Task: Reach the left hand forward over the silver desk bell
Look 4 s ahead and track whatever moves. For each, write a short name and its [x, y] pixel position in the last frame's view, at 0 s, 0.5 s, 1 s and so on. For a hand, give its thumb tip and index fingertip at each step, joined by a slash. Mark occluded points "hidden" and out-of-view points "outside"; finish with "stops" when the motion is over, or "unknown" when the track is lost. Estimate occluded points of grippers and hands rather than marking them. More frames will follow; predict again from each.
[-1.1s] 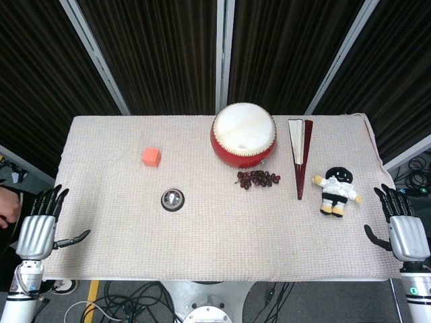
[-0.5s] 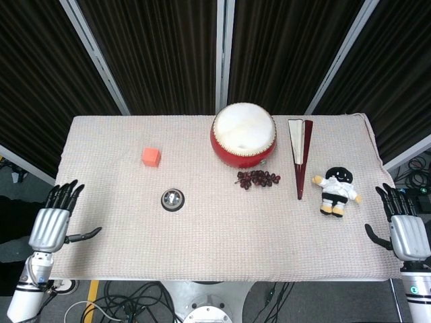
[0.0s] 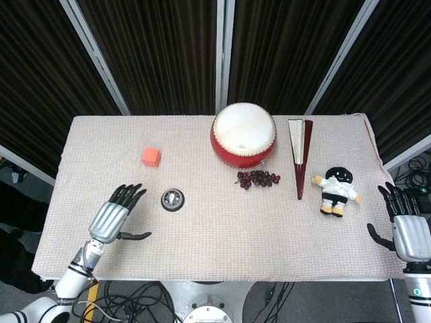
left robot hand: [151, 233]/[146, 190] [182, 238]/[183, 195] [199, 233]/[202, 192] [199, 227]/[202, 187] [199, 226]/[202, 187] [200, 223]/[202, 184] stops
right robot hand: [368, 224]/[378, 186] [373, 224]/[384, 186] [377, 224]/[389, 186] stops

